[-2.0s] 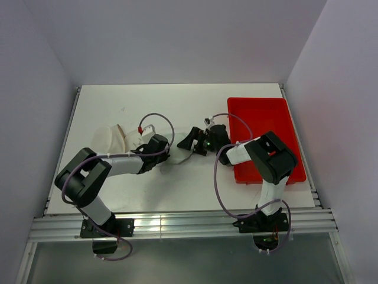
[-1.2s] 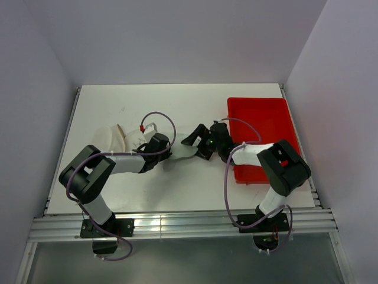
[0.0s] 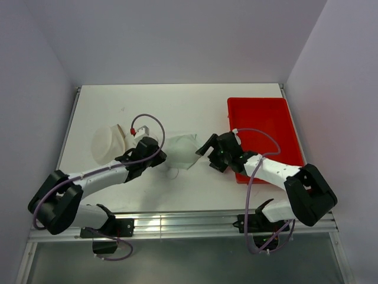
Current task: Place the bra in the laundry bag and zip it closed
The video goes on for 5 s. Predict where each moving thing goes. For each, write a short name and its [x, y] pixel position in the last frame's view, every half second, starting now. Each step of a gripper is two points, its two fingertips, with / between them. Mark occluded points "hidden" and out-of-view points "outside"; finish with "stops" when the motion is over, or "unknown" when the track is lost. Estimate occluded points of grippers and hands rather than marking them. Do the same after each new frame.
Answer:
pale green bra: [181, 151] [182, 151] [185, 148] [185, 147] [184, 149] [183, 151] [183, 152] [182, 158] [185, 159] stops
robot's left gripper: [162, 156]/[165, 155] [167, 150]/[174, 148] [176, 142]/[176, 142] [177, 143]/[177, 143] [179, 150]/[179, 150] [179, 153]/[179, 153] [180, 154]/[180, 154] [178, 158]/[178, 158] [177, 160]/[177, 160] [173, 163]/[174, 162] [141, 137]/[151, 132]
robot's right gripper: [197, 152]/[210, 164] [192, 151]/[203, 162] [184, 147]/[193, 159] [186, 144]/[191, 157] [185, 141]/[190, 155] [184, 134]/[192, 147] [181, 135]/[191, 147] [174, 146]/[184, 156] [183, 150]/[192, 159] [191, 153]/[192, 154] [191, 151]/[192, 152]

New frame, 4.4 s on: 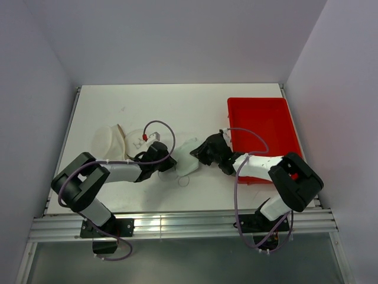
pale green bra: [185, 158] [187, 158] [188, 159] [190, 159] [190, 159] [191, 159] [193, 155] [194, 143] [190, 144] [181, 153] [181, 138]
white round mesh laundry bag: [120, 144] [123, 144] [125, 144] [126, 144] [126, 144] [126, 144] [137, 145] [153, 147] [168, 151] [176, 155] [178, 150]
robot's left gripper: [175, 162]/[175, 162] [150, 145]/[158, 141] [127, 136]/[134, 134] [121, 135]/[127, 135] [120, 141]/[126, 141] [120, 142]/[121, 142] [129, 129]/[129, 129] [143, 131]/[143, 131] [160, 131]/[160, 131] [172, 134]/[172, 134] [177, 148]/[177, 148]
robot's right gripper: [192, 152]/[194, 154] [191, 151]/[192, 152] [190, 149]/[191, 150] [192, 150]/[192, 150] [193, 150]/[194, 151] [193, 150]/[194, 151] [194, 147]/[195, 148] [197, 133]/[197, 134] [188, 139]/[189, 140] [179, 146]/[179, 147] [174, 132]/[175, 133]

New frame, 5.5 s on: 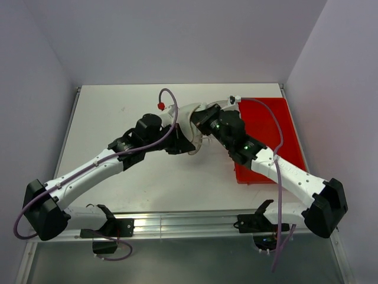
pale green bra: [187, 123] [183, 150] [183, 153] [183, 156] [179, 157] [169, 158] [167, 158] [167, 158] [167, 158] [172, 157] [162, 159]
white round mesh laundry bag: [192, 128] [195, 151] [190, 155] [196, 164] [194, 159] [186, 157] [184, 156] [184, 156] [184, 158] [189, 158] [180, 159]
robot's left gripper: [195, 148]/[195, 148] [176, 150]/[176, 150] [172, 158]/[172, 158] [174, 161]/[174, 161] [166, 159]/[166, 159] [156, 163]/[156, 163] [155, 165]/[155, 165] [155, 165]/[155, 165] [156, 164]/[156, 164] [164, 162]/[164, 162] [152, 163]/[152, 163]
robot's right gripper: [188, 114]/[189, 114] [185, 141]/[186, 141] [192, 144]/[195, 144] [182, 142]/[197, 140] [192, 135]/[208, 134] [203, 145]/[219, 146] [210, 137]/[224, 142] [205, 138]/[217, 144] [202, 146]/[210, 152] [198, 137]/[205, 142] [207, 137]/[218, 142]

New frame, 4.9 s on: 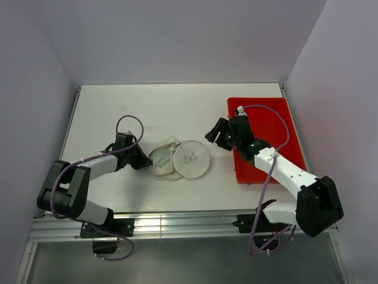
pale green bra: [162, 159] [163, 158] [163, 159] [164, 159] [169, 163] [169, 162] [169, 161] [169, 160] [169, 160] [169, 160] hidden
white round mesh laundry bag: [180, 159] [180, 159] [179, 163] [178, 166] [178, 169] [176, 169] [174, 170] [174, 169] [173, 169] [173, 169] [171, 166]
robot's left gripper: [152, 163]/[152, 163] [154, 160]/[154, 160] [154, 160]/[154, 160] [154, 161]/[154, 161] [159, 167]/[159, 167] [158, 167]/[158, 167] [157, 168]/[157, 168] [159, 166]/[159, 166] [161, 164]/[161, 164] stops
robot's right gripper: [206, 136]/[216, 141] [210, 146]/[217, 150] [207, 158]/[209, 159] [202, 154]/[202, 155] [186, 158]/[187, 158] [176, 148]/[176, 149] [185, 149]/[195, 149] [183, 158]/[188, 156] [181, 161]/[187, 158] [179, 165]/[183, 163] [181, 162]/[181, 162]

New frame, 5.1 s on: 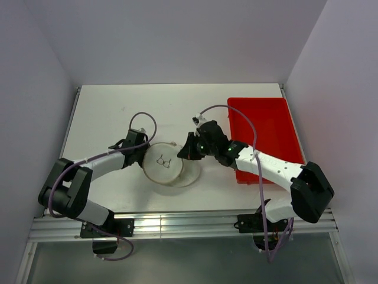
white round mesh laundry bag: [170, 165] [166, 160] [164, 157] [167, 153] [171, 154] [171, 154] [171, 154] [171, 154] [171, 154] [169, 148] [159, 147]
robot's left gripper: [159, 163]/[159, 163] [147, 159]/[155, 155] [126, 156]/[134, 150] [142, 156]/[148, 154] [168, 170]/[176, 170] [171, 170]/[178, 169] [176, 167]/[183, 166] [177, 166]/[180, 166] [176, 167]/[176, 166] [162, 165]/[162, 165] [159, 161]/[159, 161]
robot's right gripper: [178, 155]/[178, 155] [179, 151]/[179, 151] [177, 147]/[177, 147] [176, 141]/[176, 141] [179, 144]/[179, 144] [179, 143]/[179, 143] [179, 144]/[179, 144] [179, 143]/[179, 143] [179, 144]/[179, 144] [181, 134]/[181, 134] [166, 113]/[175, 116]

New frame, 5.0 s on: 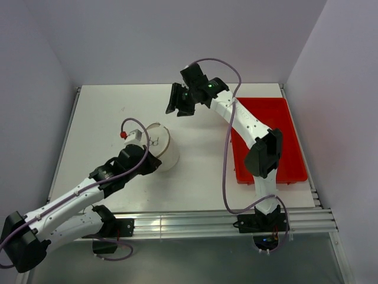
white round mesh laundry bag: [158, 147] [160, 146] [162, 146] [162, 145] [159, 140] [151, 136] [159, 160] [162, 158] stops
robot's left gripper: [160, 161]/[160, 161] [169, 157]/[169, 157] [170, 157]/[170, 157] [170, 157]/[170, 157] [153, 152]/[153, 152] [148, 151]/[148, 151] [168, 156]/[168, 156] [171, 152]/[171, 152] [171, 154]/[171, 154] stops
robot's right gripper: [166, 113]/[177, 115] [179, 144]/[189, 147] [170, 144]/[179, 150] [169, 149]/[171, 150] [171, 138]/[171, 138] [167, 120]/[168, 120] [178, 129]/[185, 131] [172, 148]/[180, 153] [169, 144]/[176, 151] [168, 143]/[174, 150] [172, 146]/[172, 146]

